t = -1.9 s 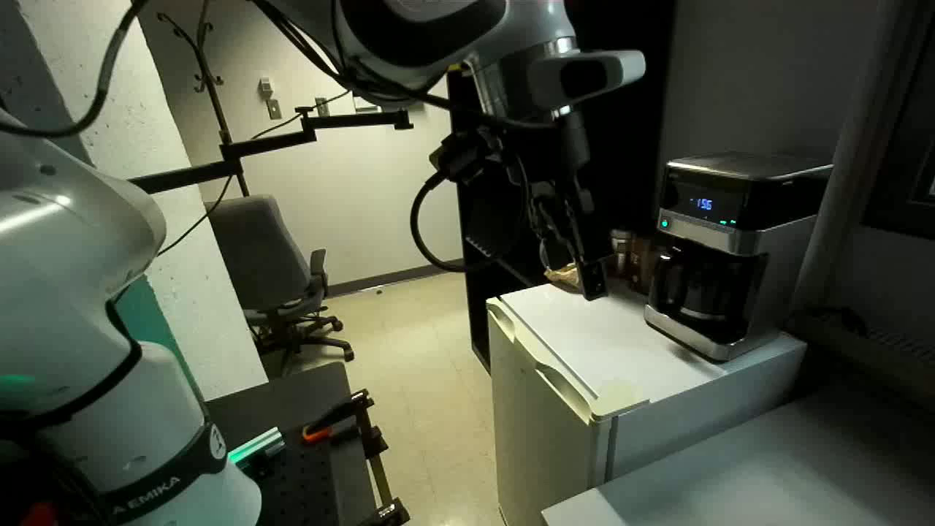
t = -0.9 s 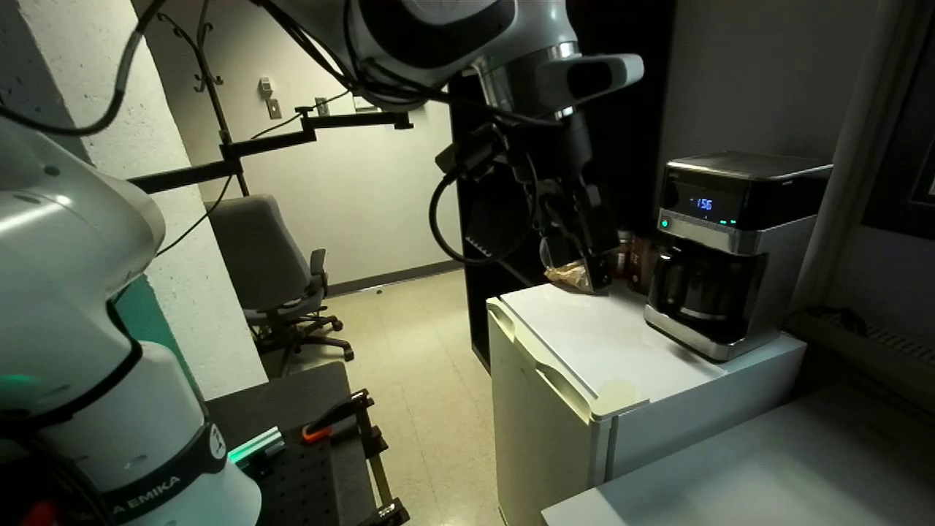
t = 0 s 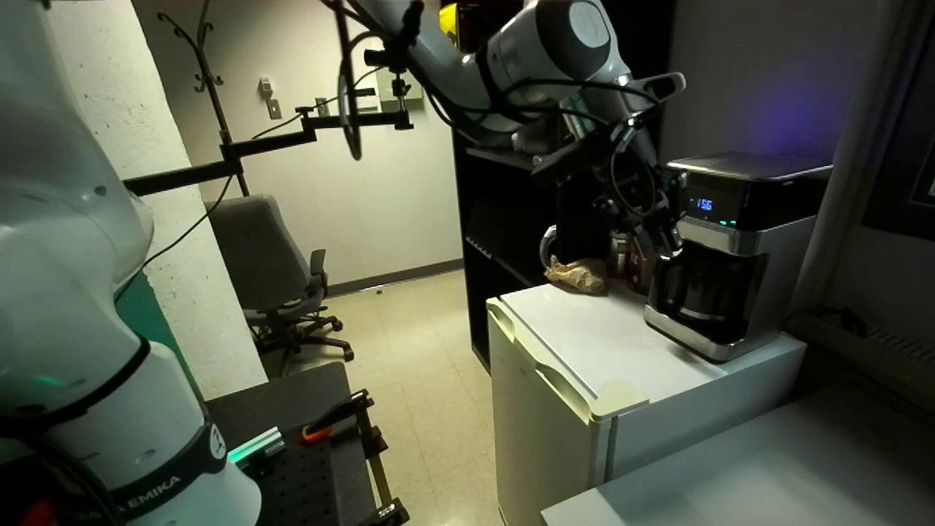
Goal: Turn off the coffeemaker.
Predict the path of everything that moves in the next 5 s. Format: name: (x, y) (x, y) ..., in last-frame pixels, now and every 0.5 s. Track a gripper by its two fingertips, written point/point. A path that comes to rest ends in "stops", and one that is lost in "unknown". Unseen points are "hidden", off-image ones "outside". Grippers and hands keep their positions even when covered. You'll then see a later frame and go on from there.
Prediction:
gripper: (678, 253)/(652, 256) (697, 257)/(696, 257) (719, 245)/(718, 245) (724, 242)/(723, 242) (730, 242)/(729, 242) (731, 244)/(730, 244) (731, 236)/(730, 236) (729, 237)/(729, 237) stops

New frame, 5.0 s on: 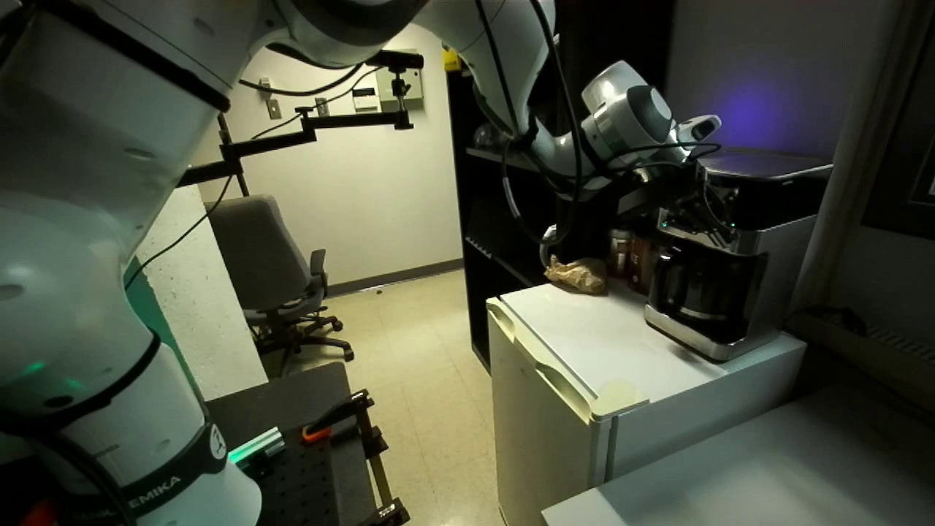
gripper: (729, 244)/(728, 245) (710, 239)/(710, 239) (705, 233)/(704, 233) (713, 235)/(712, 235) (717, 233)/(717, 234) (719, 239)/(718, 239) (719, 239)/(719, 240) (720, 239)/(719, 239) (721, 238)/(720, 238) (735, 227)/(734, 227) (731, 225)/(730, 225)

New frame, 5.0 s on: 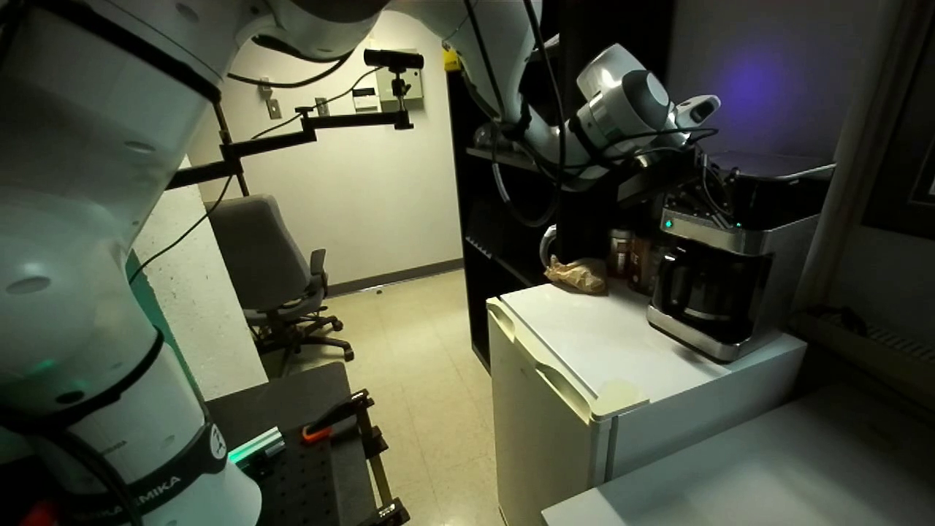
gripper: (731, 225)/(730, 225) (686, 234)/(686, 234) (676, 233)/(675, 233) (671, 232)/(670, 232) stops

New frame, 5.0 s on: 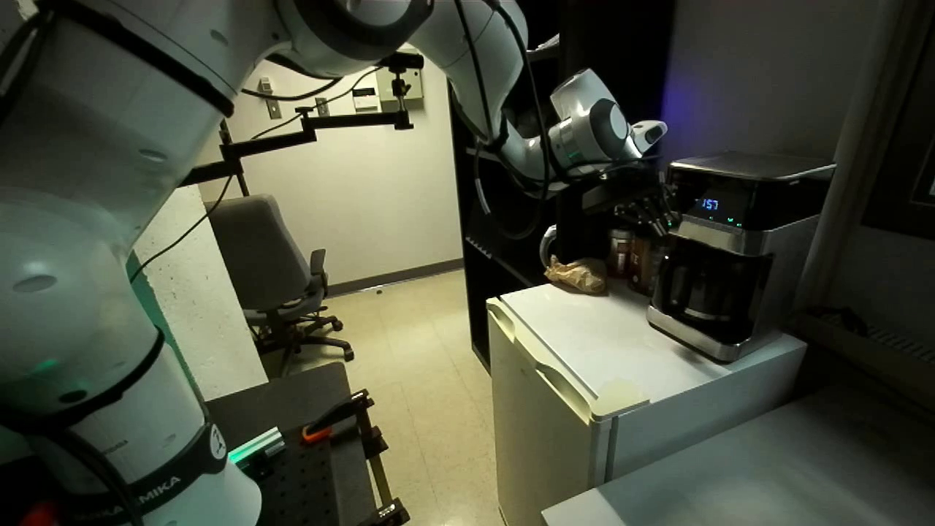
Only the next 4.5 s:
gripper: (666, 231)/(666, 231) (664, 230)/(663, 230) (664, 230)/(664, 230) (666, 230)/(665, 230) (666, 229)/(665, 229) (667, 223)/(667, 223) (659, 226)/(659, 226) (644, 233)/(644, 233) (633, 238)/(633, 238) (619, 245)/(618, 245)

